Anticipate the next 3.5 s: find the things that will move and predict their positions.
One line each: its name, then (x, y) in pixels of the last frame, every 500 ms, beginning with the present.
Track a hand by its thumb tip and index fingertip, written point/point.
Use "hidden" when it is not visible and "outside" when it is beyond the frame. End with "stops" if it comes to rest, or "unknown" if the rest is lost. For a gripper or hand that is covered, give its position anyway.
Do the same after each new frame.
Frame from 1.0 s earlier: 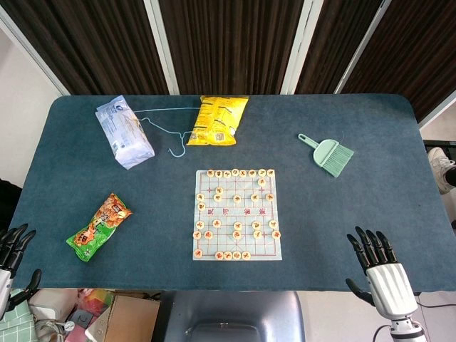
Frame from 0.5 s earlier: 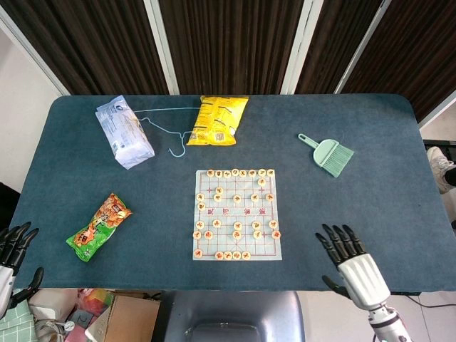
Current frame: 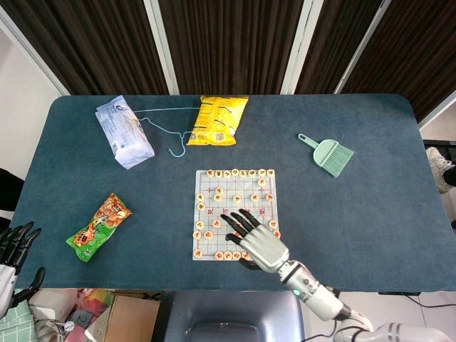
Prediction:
round wooden chess piece with red character: (198, 253) (198, 253) (198, 253) (199, 254) (203, 254) (207, 254) stops
left robot hand: (43, 268)/(41, 229) (33, 268)/(28, 228) (33, 270)/(28, 230) stops
right robot hand: (239, 260)/(227, 238) (204, 261)/(193, 244) (203, 262)/(193, 248) (202, 260)/(195, 249) (205, 259)/(198, 248) (209, 260)/(201, 247) (227, 258)/(213, 237) (253, 256)/(232, 223)

